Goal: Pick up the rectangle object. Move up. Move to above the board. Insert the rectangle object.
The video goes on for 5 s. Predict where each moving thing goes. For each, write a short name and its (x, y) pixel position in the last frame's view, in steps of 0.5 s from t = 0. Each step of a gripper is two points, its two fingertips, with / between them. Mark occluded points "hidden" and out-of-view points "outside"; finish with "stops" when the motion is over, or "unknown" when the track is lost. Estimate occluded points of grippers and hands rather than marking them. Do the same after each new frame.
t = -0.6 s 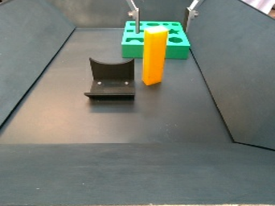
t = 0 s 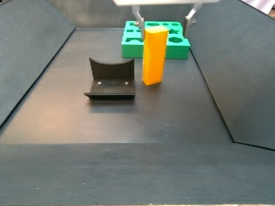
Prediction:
orange rectangular block: (154, 55) (155, 55) (155, 55) (154, 53) (156, 53) (156, 38) (159, 26) (163, 14) (167, 3) hidden hidden
robot gripper: (143, 40)/(185, 38) (144, 48)/(176, 46) (144, 56)/(166, 53) (143, 54)/(165, 51) (145, 53)/(167, 50) (146, 39)/(168, 36) outside outside outside outside outside

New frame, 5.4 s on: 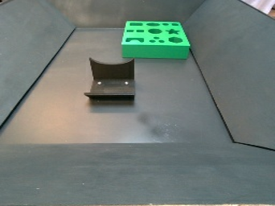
orange rectangular block: hidden hidden hidden hidden (135, 9) (134, 9) (135, 10) (136, 11) (137, 11) (134, 12) (131, 13)
green board with shaped holes: (155, 40) (155, 40) (155, 40) (155, 40) (155, 40) (155, 40) (155, 40) (156, 40) (156, 40) (155, 42) (151, 44)
robot gripper: outside outside outside outside outside outside (127, 4)/(142, 4) (128, 6)/(143, 5) (129, 7)/(144, 7) (127, 13)/(142, 12) (123, 17)/(139, 16)

